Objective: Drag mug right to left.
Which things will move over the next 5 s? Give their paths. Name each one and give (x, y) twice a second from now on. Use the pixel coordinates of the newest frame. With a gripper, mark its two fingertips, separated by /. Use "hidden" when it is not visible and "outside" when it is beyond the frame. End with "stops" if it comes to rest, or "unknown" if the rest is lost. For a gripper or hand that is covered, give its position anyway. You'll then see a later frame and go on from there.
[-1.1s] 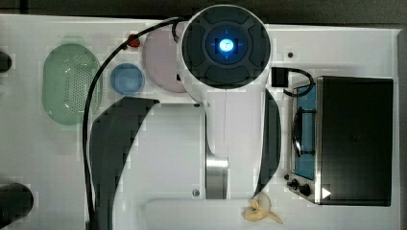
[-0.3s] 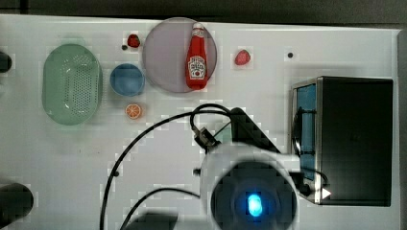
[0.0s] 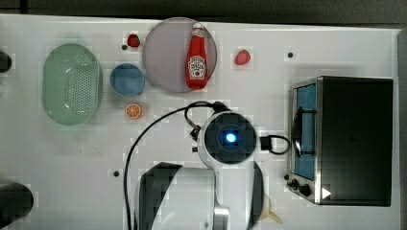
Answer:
green mug: hidden hidden (230, 146) (229, 147) (220, 145) (204, 144) (189, 146) (175, 147) (153, 144) (128, 142) (116, 141)
gripper: (231, 163)/(204, 140) (225, 159)/(199, 149) (222, 144)/(196, 140) (216, 148)/(205, 147) (205, 142)/(196, 142) (187, 143)/(178, 143) (174, 150)/(165, 150) (159, 142)/(151, 142) (135, 140)/(126, 140) (114, 141)/(105, 141) (100, 142)/(91, 141)

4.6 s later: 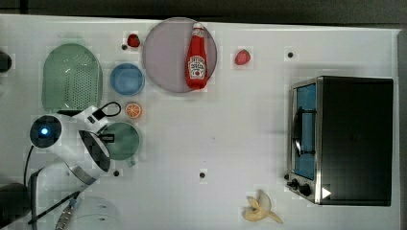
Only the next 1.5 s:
gripper: (107, 139)/(98, 139) (98, 143)/(89, 143) (106, 144)/(79, 142) (125, 110)/(86, 96)

